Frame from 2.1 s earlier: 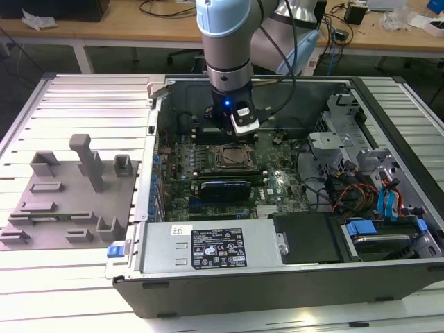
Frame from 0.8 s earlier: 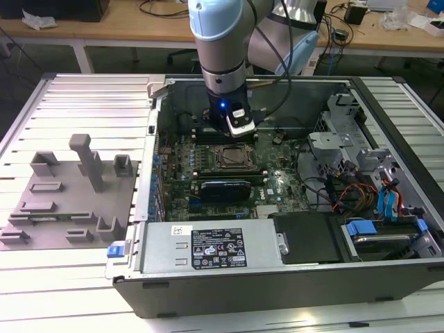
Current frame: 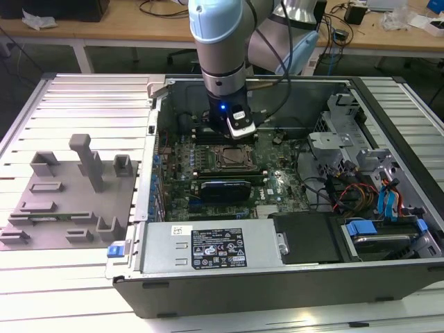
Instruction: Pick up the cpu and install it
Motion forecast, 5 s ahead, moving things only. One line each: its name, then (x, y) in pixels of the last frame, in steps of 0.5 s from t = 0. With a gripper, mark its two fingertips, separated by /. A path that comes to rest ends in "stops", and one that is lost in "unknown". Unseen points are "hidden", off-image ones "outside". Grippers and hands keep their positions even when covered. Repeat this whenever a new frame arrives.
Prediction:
gripper: (234, 144)/(234, 144) (236, 144)/(236, 144) (239, 144)/(238, 144) (239, 144)/(239, 144) (239, 142)/(239, 142) (240, 138)/(240, 138) (240, 143)/(239, 143) (240, 147)/(239, 147) (240, 150)/(239, 150) stops

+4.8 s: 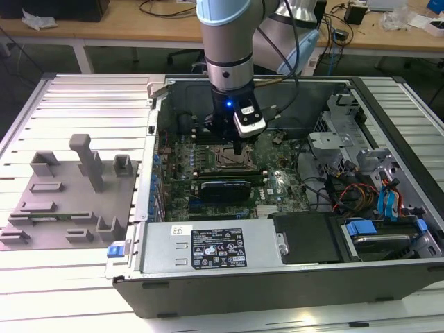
gripper: (238, 153)/(238, 153) (237, 153)/(237, 153) (230, 154)/(230, 154) (230, 154)/(229, 154) (230, 154)/(229, 154) (232, 154)/(231, 154) (234, 154)/(234, 154) (235, 150)/(235, 150) (236, 145)/(236, 145) stops

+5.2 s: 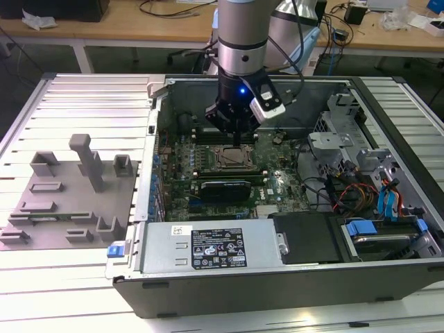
gripper: (236, 145)/(236, 145) (236, 147)/(236, 147) (236, 147)/(236, 147) (236, 147)/(236, 147) (236, 148)/(236, 148) (236, 150)/(236, 150) (237, 153)/(236, 153) (236, 156)/(236, 157) (232, 158)/(232, 158) (230, 160)/(230, 160) (228, 163)/(228, 163)

